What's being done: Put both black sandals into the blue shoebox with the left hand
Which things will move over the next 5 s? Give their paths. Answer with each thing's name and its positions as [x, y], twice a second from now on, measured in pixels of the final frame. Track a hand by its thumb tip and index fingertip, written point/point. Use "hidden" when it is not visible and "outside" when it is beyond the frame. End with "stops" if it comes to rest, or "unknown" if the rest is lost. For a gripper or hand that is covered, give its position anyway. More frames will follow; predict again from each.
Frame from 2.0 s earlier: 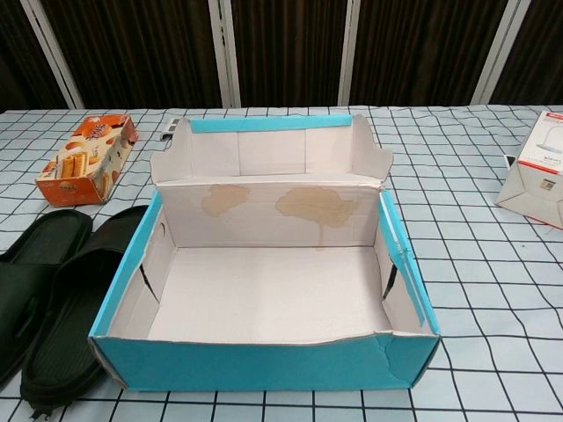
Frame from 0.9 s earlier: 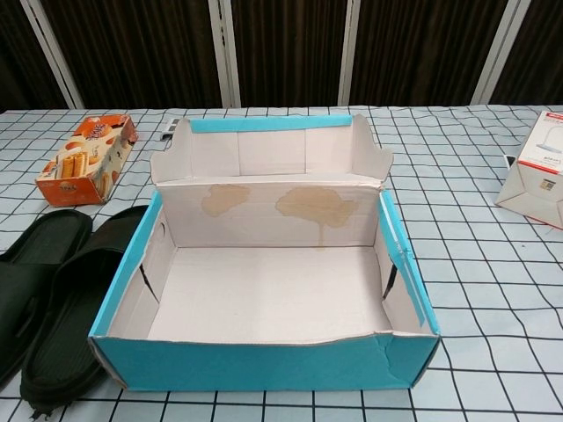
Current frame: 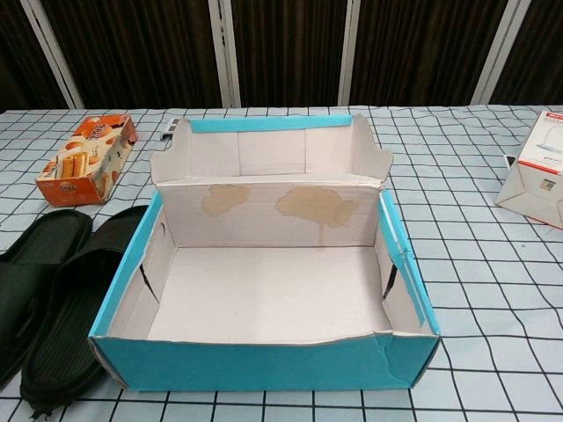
black sandal: [21, 292] [21, 292] [17, 289] [0, 262] hidden [180, 90] [306, 160] [295, 205] [285, 231] [279, 245] [266, 254]
silver five-fingered left robot hand: outside [0, 321]/[29, 244] [0, 308]/[26, 236] [0, 281]/[0, 211] outside [89, 121]/[207, 44] [215, 159]/[341, 158] [214, 204]/[327, 202] [211, 235]/[314, 231] [209, 256]/[305, 254] [198, 267]/[289, 266]

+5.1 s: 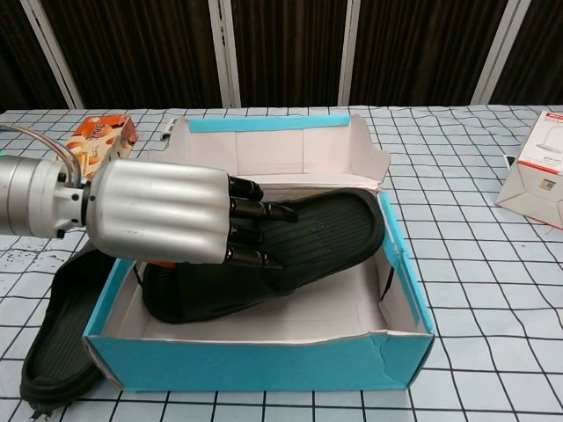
black sandal: [262, 256] [250, 267] [252, 275] [252, 274] [253, 269] stops
black sandal with frayed heel: [90, 306] [77, 306] stops
blue shoebox: [262, 258] [246, 262] stops
silver five-fingered left robot hand: [194, 268]/[285, 267] [192, 274]/[283, 278] [195, 278]/[295, 280] [185, 263]/[292, 257] [177, 246]/[292, 224] [175, 226]/[295, 198] [139, 196]/[253, 134] [3, 193]/[68, 81] [11, 242]/[41, 161] [59, 246]/[93, 174] [92, 260]/[124, 187]

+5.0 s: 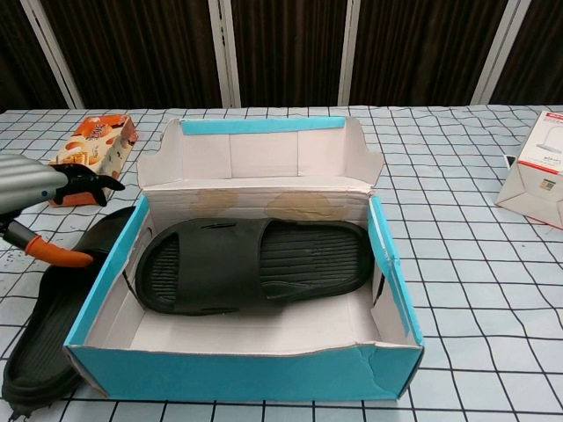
black sandal with frayed heel: [75, 307] [70, 307] [65, 305] [41, 246] [3, 151] [115, 66] [259, 130] [289, 201] [291, 237] [275, 264] [263, 287]
silver five-fingered left robot hand: [92, 260]/[124, 187] [94, 272]/[137, 199] [91, 270]/[141, 199] outside outside outside [242, 105]/[403, 60] [273, 179]/[428, 149] [280, 222]/[426, 205] [266, 251]/[406, 240] [259, 272]/[388, 267]

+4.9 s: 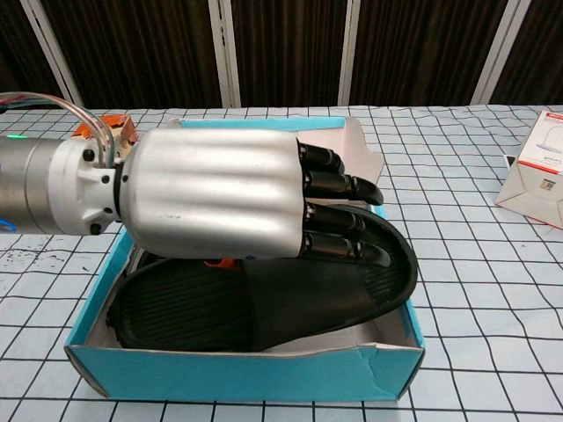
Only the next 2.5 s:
black sandal with frayed heel: [263, 283] [259, 298] [248, 301] [235, 303] [232, 297] [231, 295]
blue shoebox: [250, 265] [251, 267] [248, 265] [240, 261] [237, 260] [236, 260]
silver five-fingered left robot hand: [259, 268]/[390, 263] [258, 286]/[382, 281] [255, 296]/[375, 294] [243, 308]/[365, 310] [226, 312]/[355, 288] [215, 301]/[348, 259]

